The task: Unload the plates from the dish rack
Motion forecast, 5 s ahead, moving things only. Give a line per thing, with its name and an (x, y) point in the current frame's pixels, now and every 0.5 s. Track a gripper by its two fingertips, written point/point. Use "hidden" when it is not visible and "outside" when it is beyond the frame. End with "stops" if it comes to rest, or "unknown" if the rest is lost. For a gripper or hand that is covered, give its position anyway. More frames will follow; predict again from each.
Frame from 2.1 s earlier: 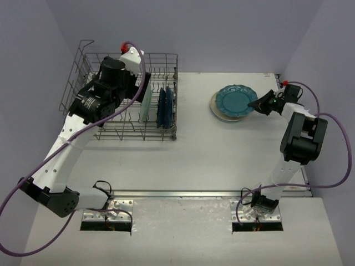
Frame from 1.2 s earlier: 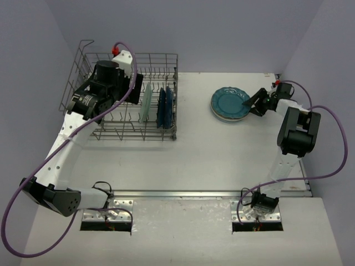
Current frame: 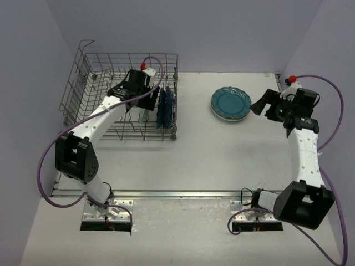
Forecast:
light green flower plate: (146, 103) (146, 102) (145, 98) (141, 74) hidden (179, 129) (185, 131) (215, 112) (235, 100) stops
robot's left gripper: (138, 99)/(151, 104) (147, 105)/(151, 106) (146, 104)/(148, 105) (143, 76)/(145, 77) (166, 121)/(166, 123) (176, 131)/(176, 133) (178, 129)/(176, 135) (152, 80)/(167, 100) (125, 77)/(146, 86) (123, 96)/(142, 102) (124, 94)/(145, 100)
robot's right gripper: (252, 106)/(266, 111) (249, 109)/(263, 114) (246, 108)/(258, 113) (243, 107)/(254, 113) (234, 103)/(240, 113) (200, 120)/(206, 123) (196, 123)/(197, 123) (239, 103)/(239, 103) (248, 100)/(248, 101) (247, 100)/(248, 102) (241, 96)/(253, 105)

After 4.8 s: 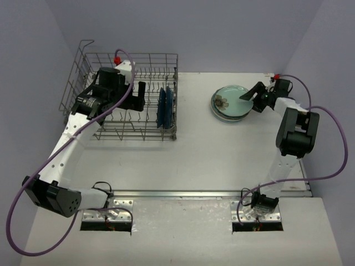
dark blue leaf-shaped plate: (161, 108) (161, 108) (161, 108) (161, 108) (161, 108) (160, 107) (157, 105) (156, 97) (140, 82) (154, 107) (166, 130)
robot's left gripper: (122, 96)/(143, 102) (130, 94)/(148, 99) (149, 100)/(160, 104) (156, 100)/(163, 102) (161, 103)/(165, 104) (163, 105)/(163, 105) (158, 104)/(158, 104) (157, 97)/(157, 97) (140, 75)/(140, 75) (159, 121)/(159, 121) (154, 144)/(154, 145)
robot's right gripper: (242, 98)/(248, 105) (252, 91)/(268, 97) (256, 92)/(275, 96) (248, 101)/(267, 103) (246, 103)/(264, 106) (245, 104)/(262, 106) (244, 103)/(261, 107) (244, 103)/(261, 107) (243, 103)/(259, 107) (237, 101)/(251, 103) (213, 118)/(223, 112)

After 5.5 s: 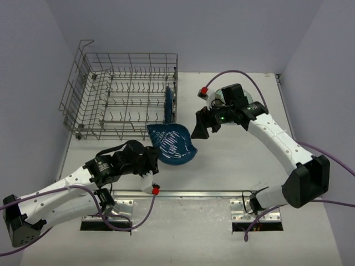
dark blue leaf-shaped plate: (172, 144) (176, 146) (178, 146) (186, 141) (215, 116) (233, 100) stops
robot's left gripper: (160, 150)/(160, 150) (164, 152)/(164, 152) (166, 151)/(166, 151) (172, 141)/(163, 146) (168, 124)/(160, 132) (160, 110)/(156, 123) (154, 105)/(153, 121) (153, 106)/(158, 125) (151, 100)/(164, 112) (162, 101)/(171, 104) (164, 102)/(170, 104)
robot's right gripper: (192, 136)/(201, 127) (183, 133)/(189, 127) (185, 135)/(186, 135) (191, 133)/(191, 133) (237, 108)/(237, 109) (245, 104)/(245, 104) (245, 102)/(245, 102) (243, 92)/(250, 98) (251, 83)/(265, 90) (247, 96)/(262, 101) (246, 97)/(261, 101)

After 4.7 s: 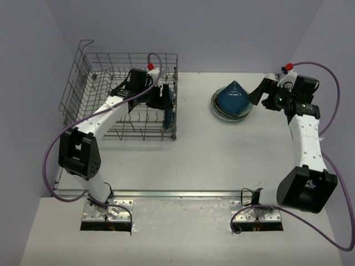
dark blue leaf-shaped plate: (169, 108) (169, 107) (168, 107) (165, 103) (159, 80) (155, 96) (167, 136) (171, 147) (171, 151) stops
robot's left gripper: (164, 103)/(172, 106) (169, 104)/(174, 105) (171, 107)/(171, 107) (165, 101)/(165, 101) (158, 78)/(159, 78) (163, 122)/(163, 122) (157, 147)/(157, 147) (158, 155)/(158, 156) (158, 157)/(158, 158) stops
robot's right gripper: (247, 97)/(262, 101) (246, 97)/(261, 101) (245, 97)/(260, 101) (244, 98)/(258, 102) (244, 98)/(258, 103) (243, 95)/(256, 99) (219, 105)/(229, 104) (191, 131)/(200, 127) (186, 139)/(194, 135) (181, 146)/(185, 143) (181, 149)/(183, 147)

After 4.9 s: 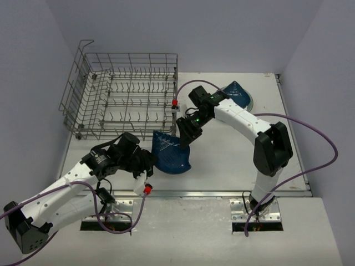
dark blue leaf-shaped plate: (171, 153) (171, 153) (192, 122) (225, 97) (234, 92) (236, 93) (235, 95) stops
robot's left gripper: (159, 159)/(158, 159) (160, 160)/(159, 161) (172, 141)/(161, 149) (172, 122)/(164, 132) (161, 83)/(167, 106) (163, 99)/(173, 121) (164, 103)/(174, 125) (163, 105)/(174, 127) (146, 97)/(163, 113) (102, 107)/(125, 113) (83, 115)/(108, 118)
robot's right gripper: (181, 149)/(183, 147) (183, 147)/(183, 146) (204, 121)/(204, 121) (242, 99)/(242, 99) (248, 94)/(248, 95) (250, 94)/(250, 94) (248, 98)/(248, 98) (246, 93)/(252, 97) (250, 86)/(263, 90) (246, 121)/(263, 119) (244, 132)/(262, 129)

